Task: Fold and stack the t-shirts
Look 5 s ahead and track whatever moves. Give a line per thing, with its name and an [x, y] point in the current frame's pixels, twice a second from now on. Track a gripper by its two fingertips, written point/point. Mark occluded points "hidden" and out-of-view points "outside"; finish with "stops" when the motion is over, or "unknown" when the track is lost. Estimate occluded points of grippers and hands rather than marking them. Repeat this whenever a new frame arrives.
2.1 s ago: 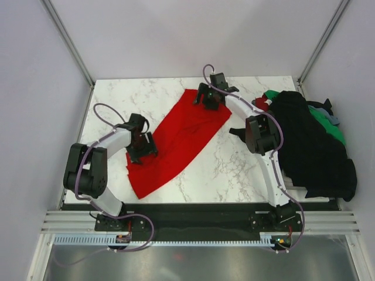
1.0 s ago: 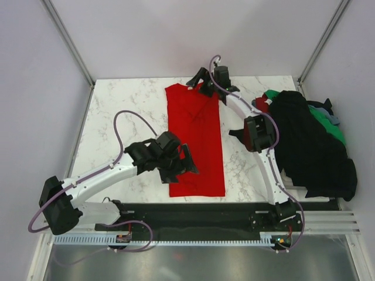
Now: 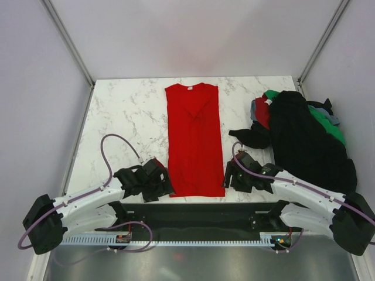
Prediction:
red t-shirt: [195, 140] [195, 140] [195, 141] [196, 140] [195, 126] [196, 124] stops
robot's left gripper: [159, 198]/[174, 192] [163, 198]/[177, 192] [173, 195]/[173, 195] [174, 187]/[174, 187] [175, 149]/[175, 149] [172, 133]/[172, 133] [173, 127]/[173, 127] [173, 129]/[174, 129] [163, 109]/[175, 102] [160, 151]/[173, 145] [164, 157]/[174, 152]
robot's right gripper: [222, 186]/[235, 189] [219, 191]/[224, 192] [220, 192]/[221, 192] [226, 196]/[226, 196] [216, 142]/[216, 142] [219, 131]/[219, 131] [219, 127]/[219, 127] [218, 125]/[218, 125] [216, 103]/[230, 107] [221, 153]/[232, 156] [220, 153]/[227, 155]

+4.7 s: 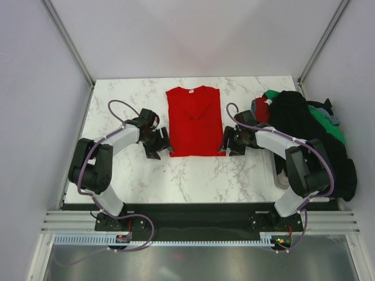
red t-shirt: [196, 122] [196, 122] [196, 122] [195, 127] [193, 137] [191, 141] [191, 137] [191, 135] [190, 132] [187, 130] [186, 128]
robot's left gripper: [161, 158]/[174, 152] [166, 157]/[172, 154] [171, 156]/[175, 154] [174, 155]/[174, 155] [173, 171]/[173, 171] [167, 159]/[167, 159] [165, 137]/[165, 137] [162, 127]/[162, 127] [161, 122]/[164, 120] [145, 118]/[159, 109] [154, 139]/[165, 134]
robot's right gripper: [219, 151]/[229, 154] [221, 154]/[225, 155] [222, 154]/[223, 155] [222, 155]/[222, 155] [223, 161]/[223, 161] [225, 148]/[225, 148] [223, 123]/[223, 123] [216, 116]/[216, 116] [207, 109]/[219, 111] [217, 105]/[232, 110] [221, 137]/[236, 140]

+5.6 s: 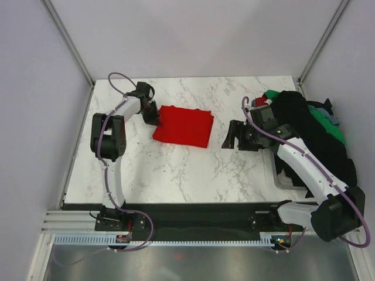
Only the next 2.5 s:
red t-shirt: [183, 126] [144, 107] [121, 95] [121, 95] [121, 91] [122, 91]
robot's left gripper: [159, 125]/[159, 125] [103, 89]/[112, 85] [95, 100]/[107, 93] [129, 120]/[129, 120] [137, 99]/[138, 98] [131, 102]/[145, 93]
robot's right gripper: [223, 146]/[238, 148] [224, 157]/[238, 158] [221, 158]/[235, 159] [223, 157]/[238, 158] stops

